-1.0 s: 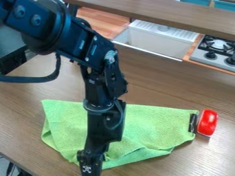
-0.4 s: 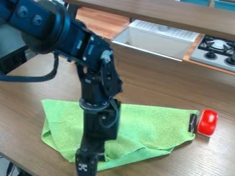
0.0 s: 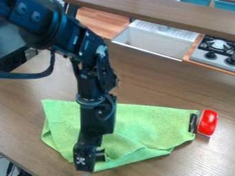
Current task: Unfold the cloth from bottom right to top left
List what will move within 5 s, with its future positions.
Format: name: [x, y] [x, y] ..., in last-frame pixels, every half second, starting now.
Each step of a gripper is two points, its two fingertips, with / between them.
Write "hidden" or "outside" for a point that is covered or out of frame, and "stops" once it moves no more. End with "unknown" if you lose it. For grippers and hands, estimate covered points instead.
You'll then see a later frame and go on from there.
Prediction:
green cloth: [109, 130] [109, 130] [109, 130] [109, 131] [109, 132] [109, 132] [109, 132] [111, 133] [112, 129] [115, 120] [114, 117]
black robot gripper: [86, 169]/[93, 140] [92, 170]/[98, 146] [95, 163]/[98, 153] [96, 161]/[98, 154] [94, 166]/[97, 153] [94, 161]/[95, 155] [95, 147]/[94, 141] [96, 123]/[94, 117] [95, 94]/[92, 89] [91, 80]/[88, 75] [91, 69]/[88, 64]

